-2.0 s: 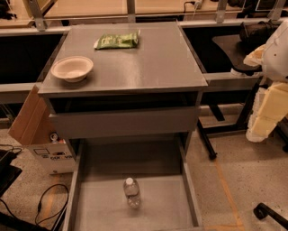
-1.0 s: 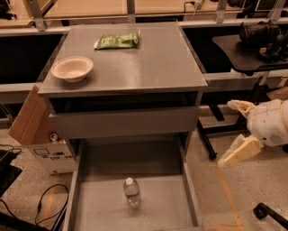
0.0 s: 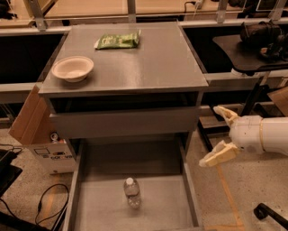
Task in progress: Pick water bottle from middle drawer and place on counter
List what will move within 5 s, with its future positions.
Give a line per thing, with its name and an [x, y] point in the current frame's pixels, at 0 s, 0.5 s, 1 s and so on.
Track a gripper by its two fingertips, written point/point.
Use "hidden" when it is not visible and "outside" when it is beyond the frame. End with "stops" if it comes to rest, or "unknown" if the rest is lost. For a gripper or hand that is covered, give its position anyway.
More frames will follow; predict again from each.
clear plastic water bottle: [132, 193] [132, 193] [132, 193] [132, 193] [132, 193] [132, 193] [131, 193] [130, 192] [133, 180] [142, 128] [147, 83]
robot gripper with yellow fingers: [202, 163]/[215, 109] [181, 178]/[192, 126] [160, 192]/[170, 143] [147, 202]/[158, 153] [135, 209]/[147, 162] [128, 209]/[137, 171] [124, 203]/[130, 176] [122, 193]/[129, 178] [124, 179]/[133, 165] [132, 125]/[142, 113] [136, 77]/[146, 70]

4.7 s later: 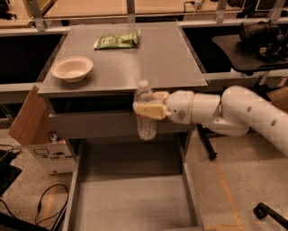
clear plastic water bottle: [145, 111] [148, 69] [151, 27] [144, 36] [140, 44] [140, 50] [141, 50] [141, 50] [137, 51] [128, 54] [112, 63]
robot gripper with yellow fingers: [135, 106]/[145, 96] [136, 63]/[147, 57] [138, 19]/[148, 18] [132, 29]/[148, 22] [128, 40]/[145, 31] [129, 47]/[145, 39] [130, 46]/[146, 38] [130, 46]/[146, 38] [124, 53]/[146, 39] [118, 58]/[146, 40] [119, 57]/[146, 39]

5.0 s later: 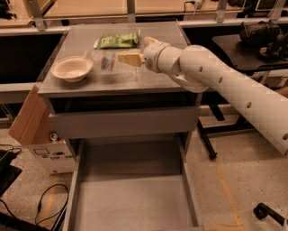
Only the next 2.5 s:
clear plastic water bottle: [112, 63] [119, 69] [122, 72] stops
white paper bowl: [72, 69] [63, 69] [60, 69] stops
robot gripper with yellow fingers: [119, 57]/[146, 39] [120, 53]/[138, 42] [117, 56]/[144, 39] [116, 61]/[155, 33] [126, 58]/[163, 21] [136, 54]/[171, 9]

